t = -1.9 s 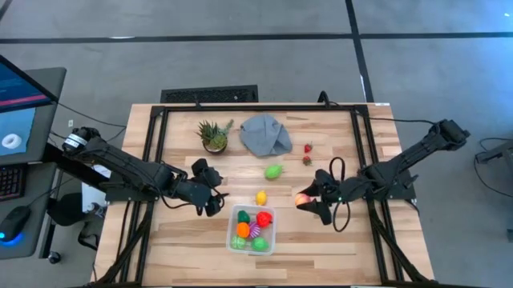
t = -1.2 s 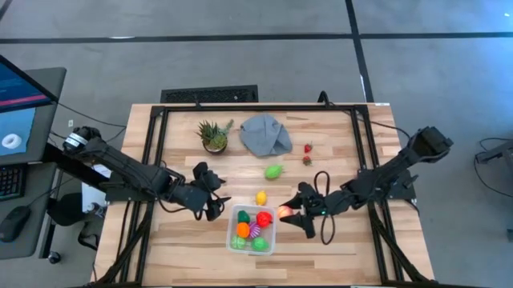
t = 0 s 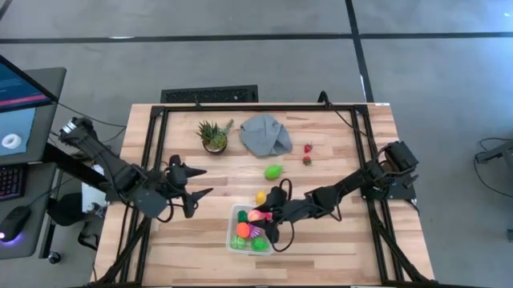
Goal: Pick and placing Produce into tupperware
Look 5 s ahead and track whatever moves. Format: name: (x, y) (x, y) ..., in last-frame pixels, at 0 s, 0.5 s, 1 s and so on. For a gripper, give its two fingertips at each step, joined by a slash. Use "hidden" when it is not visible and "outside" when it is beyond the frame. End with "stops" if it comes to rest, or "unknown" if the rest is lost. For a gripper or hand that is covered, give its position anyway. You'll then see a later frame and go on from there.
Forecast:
peach: (255, 216) (256, 216) (256, 216) (254, 216) (255, 216) (254, 218) (254, 222) (255, 226) (254, 227) (262, 231) hidden
robot's left gripper: (207, 172)/(213, 188) (200, 168)/(206, 184) stops
robot's right gripper: (251, 222)/(253, 211) (251, 222)/(254, 211) (252, 222)/(255, 210) (251, 223)/(253, 210) (251, 223)/(253, 210) (251, 225)/(253, 212) (252, 224)/(255, 211) (253, 234)/(255, 220) (250, 234)/(252, 221) (250, 235)/(253, 219) (249, 228)/(252, 211)

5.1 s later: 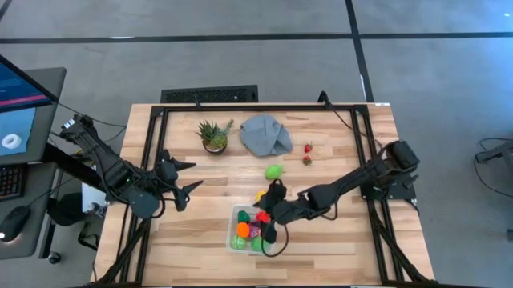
robot's left gripper: (196, 165)/(203, 180) (196, 164)/(203, 179) (195, 161)/(202, 176) (192, 155)/(201, 170) (182, 144)/(193, 157) (165, 129)/(174, 139) stops
robot's right gripper: (250, 222)/(254, 205) (268, 194)/(276, 179) (300, 177)/(312, 167) (313, 167)/(325, 162) (311, 162)/(322, 161) (306, 148)/(318, 149) stops

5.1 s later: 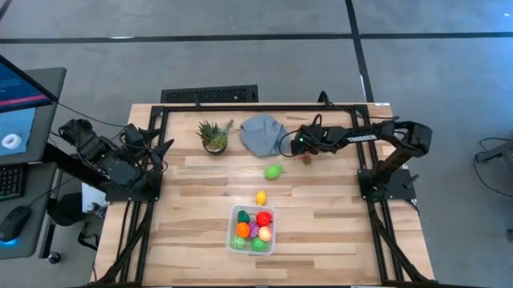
robot's left gripper: (165, 129)/(174, 139) (165, 129)/(174, 139) (165, 129)/(174, 139) (164, 129)/(174, 139) (165, 129)/(174, 139) (165, 129)/(174, 139) (165, 129)/(174, 139) (165, 129)/(174, 138) (165, 128)/(174, 138) (165, 127)/(174, 136) (181, 140)/(190, 149)
robot's right gripper: (301, 147)/(314, 146) (303, 148)/(316, 147) (305, 148)/(316, 148) (306, 150)/(313, 150) (305, 152)/(311, 151) (303, 149)/(309, 148) (297, 143)/(303, 141) (288, 141)/(294, 139) (288, 156)/(294, 153) (279, 175)/(284, 171) (278, 192)/(282, 185)

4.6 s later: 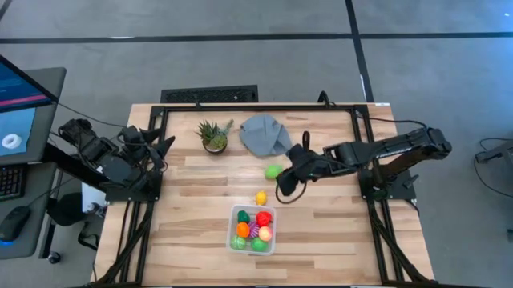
red strawberry: hidden hidden (277, 200) (271, 211) (262, 221) (258, 225) (257, 224) (253, 232) (249, 240) stops
robot's left gripper: (166, 128)/(175, 137) (184, 142)/(193, 152) (196, 153)/(206, 163) (200, 158)/(209, 168) (200, 159)/(209, 169) (200, 159)/(209, 169) (200, 159)/(209, 169) (203, 165)/(211, 176) (204, 167)/(211, 179) (203, 165)/(211, 177) (202, 162)/(210, 174)
robot's right gripper: (277, 178)/(282, 173) (278, 194)/(282, 186) (273, 205)/(276, 197) (269, 211)/(271, 205) (257, 228)/(259, 223) (255, 229)/(257, 224) (254, 228)/(256, 224) (250, 229)/(251, 225) (257, 215)/(259, 210) (290, 189)/(294, 185) (305, 184)/(310, 179)

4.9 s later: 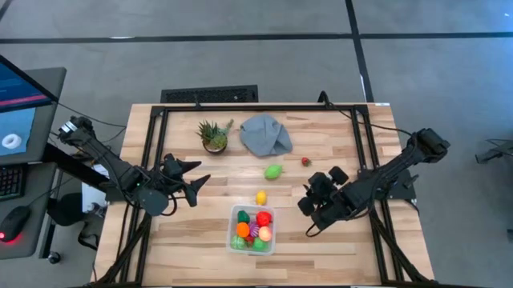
robot's left gripper: (202, 162)/(210, 175) (199, 160)/(208, 172) (196, 159)/(205, 172) (193, 156)/(203, 169) stops
robot's right gripper: (304, 184)/(309, 180) (314, 181)/(318, 177) (308, 167)/(314, 163) (309, 161)/(320, 156) (304, 154)/(315, 151) (304, 153)/(315, 150) (303, 157)/(313, 155) (300, 161)/(310, 157) (298, 166)/(307, 162) stops

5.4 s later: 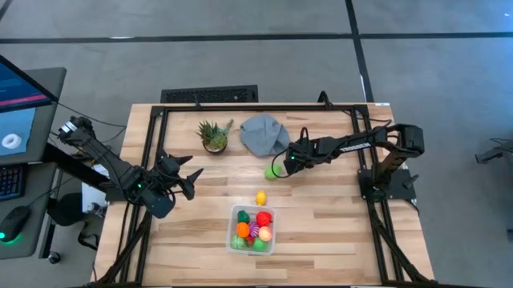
robot's right gripper: (298, 163)/(305, 161) (297, 166)/(306, 162) (298, 166)/(305, 164) (299, 167)/(305, 164) (299, 167)/(305, 165) (293, 167)/(300, 164) (290, 165)/(296, 162) (285, 162)/(292, 159) (279, 161)/(285, 156) (272, 159)/(279, 154) (270, 158)/(276, 154)

